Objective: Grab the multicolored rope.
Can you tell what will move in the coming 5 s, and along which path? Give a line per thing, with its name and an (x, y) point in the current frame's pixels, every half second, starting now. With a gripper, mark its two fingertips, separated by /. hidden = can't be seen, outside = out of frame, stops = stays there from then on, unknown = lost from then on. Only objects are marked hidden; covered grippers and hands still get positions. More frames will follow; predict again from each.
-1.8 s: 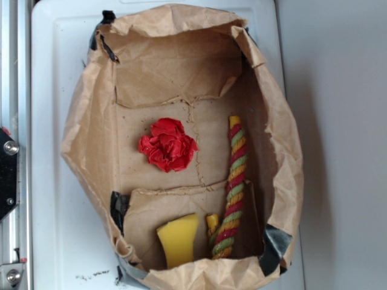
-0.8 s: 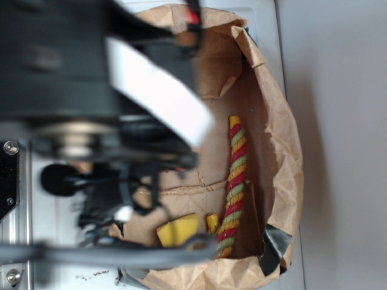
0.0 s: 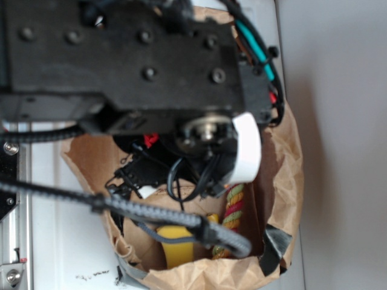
black robot gripper: (174, 158)/(215, 140) (180, 147)/(221, 127) (187, 142)/(229, 122) (200, 144)/(241, 124) (207, 145)/(248, 126) (207, 145)/(248, 126) (207, 145)/(248, 126) (212, 149)/(253, 133) (212, 157)/(253, 146) (212, 165)/(253, 158) (212, 170)/(253, 166)

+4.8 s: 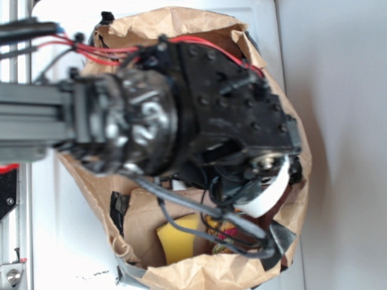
multicolored twisted rope: (232, 195) (232, 195) (232, 195) (232, 193) (230, 193) (228, 192) (227, 193) (226, 195) (211, 202) hidden hidden
black robot gripper: (212, 170)/(253, 166) (213, 172)/(254, 168) (215, 180)/(254, 174) (221, 181)/(247, 176) (222, 185)/(244, 181) (222, 190)/(241, 186) (221, 194)/(239, 191) (220, 198)/(238, 195) (203, 207)/(222, 204) (178, 210)/(200, 207) (180, 198)/(206, 195)

